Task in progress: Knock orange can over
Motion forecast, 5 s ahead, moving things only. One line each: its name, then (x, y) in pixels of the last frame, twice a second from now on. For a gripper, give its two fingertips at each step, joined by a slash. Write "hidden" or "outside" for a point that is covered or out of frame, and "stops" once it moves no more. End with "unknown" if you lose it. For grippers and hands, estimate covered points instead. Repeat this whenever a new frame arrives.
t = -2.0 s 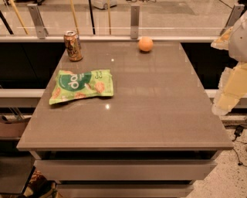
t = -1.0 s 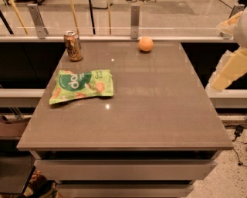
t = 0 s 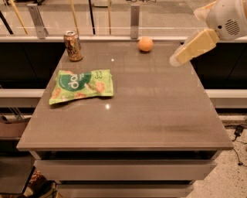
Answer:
robot gripper: (173, 62)/(195, 13) (153, 53)/(183, 13) (141, 46)/(175, 14) (133, 41)/(168, 14) (125, 36)/(161, 14) (116, 37)/(151, 18) (108, 38)/(140, 22) (101, 36)/(131, 23) (94, 36)/(123, 23) (86, 37)/(114, 24) (80, 40)/(107, 26)

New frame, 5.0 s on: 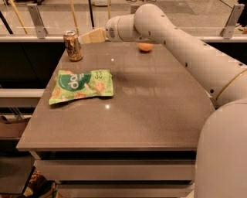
robot gripper: (80, 40)/(107, 26) (70, 41)/(96, 27) (63, 41)/(88, 29) (59, 45)/(83, 31) (60, 48)/(82, 33) (61, 50)/(81, 37) (61, 51)/(80, 38) (59, 50)/(78, 37) (59, 48)/(76, 37) (63, 45)/(72, 39) (63, 45)/(72, 39)

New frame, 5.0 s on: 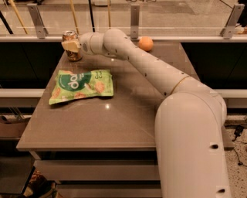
orange can: (72, 46) (72, 46) (73, 45) (78, 40) (80, 35) (89, 31) (98, 31) (102, 34) (104, 39) (105, 43) (105, 46)
robot gripper: (63, 45)/(72, 39) (63, 45)/(71, 39) (64, 44)/(73, 38) (69, 40)/(79, 33) (70, 34)/(81, 28) (78, 30)/(90, 23) (86, 29)/(100, 23) (90, 32)/(105, 26) (93, 37)/(108, 31) (93, 40)/(109, 35) (93, 43)/(109, 38)

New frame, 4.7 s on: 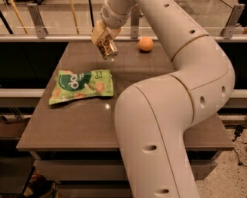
orange can: (105, 44) (105, 47) (104, 50) (104, 53) (102, 55) (100, 56) (99, 58) (99, 59) (98, 60) stops
robot gripper: (93, 41)/(109, 36) (93, 44)/(109, 39) (92, 47)/(108, 42) (91, 50)/(107, 44) (90, 52)/(105, 47) (88, 54)/(104, 49) (87, 56)/(103, 50) (86, 59)/(102, 52) (86, 61)/(102, 54) stops

